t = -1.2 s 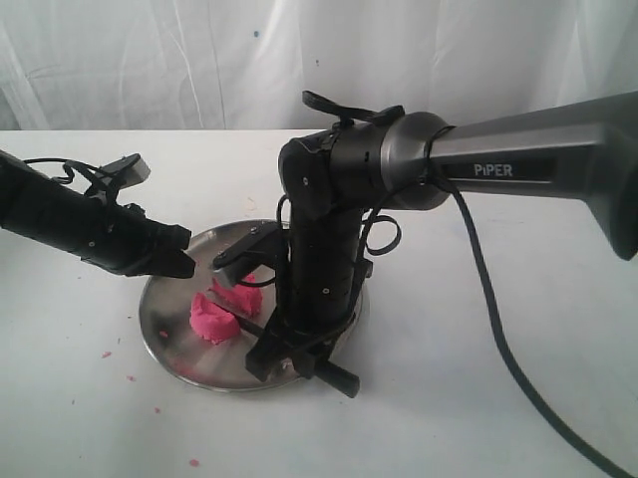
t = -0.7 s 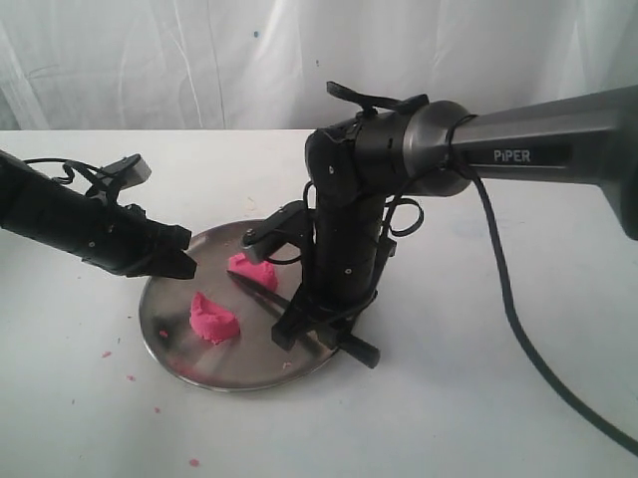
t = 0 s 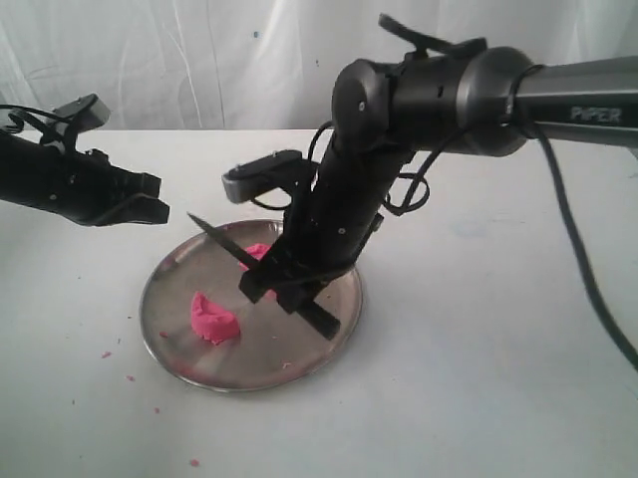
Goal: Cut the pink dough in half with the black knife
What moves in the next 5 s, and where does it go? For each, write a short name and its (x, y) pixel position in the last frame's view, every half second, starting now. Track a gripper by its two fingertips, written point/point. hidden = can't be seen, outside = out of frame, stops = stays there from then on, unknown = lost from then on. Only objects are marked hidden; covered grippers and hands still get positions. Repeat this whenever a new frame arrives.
black knife: (263, 273) (302, 233) (309, 262) (307, 284) stops
robot's left gripper: (168, 218)/(170, 218) (164, 212)/(167, 211) (164, 210)/(167, 210) (152, 165)/(155, 164) (67, 122)/(71, 122) (19, 176)/(22, 176) (18, 175)/(21, 175) (17, 175)/(21, 175) (17, 175)/(21, 175) (17, 175)/(21, 175) outside
robot's right gripper: (285, 310)/(297, 302) (301, 262)/(314, 264) (302, 297)/(315, 301) (294, 305)/(323, 315) (365, 160)/(367, 161) (490, 115)/(491, 115) (524, 87)/(524, 87) (607, 270)/(607, 270) (621, 352)/(622, 352) stops

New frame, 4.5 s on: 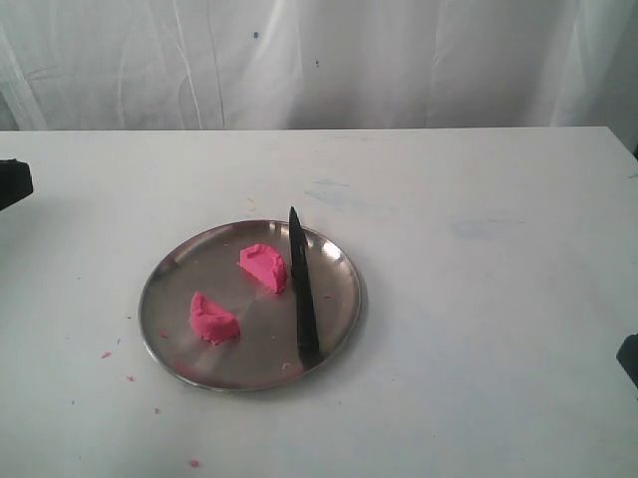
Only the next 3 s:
robot's left gripper: (17, 175)/(21, 175) outside outside outside outside stops

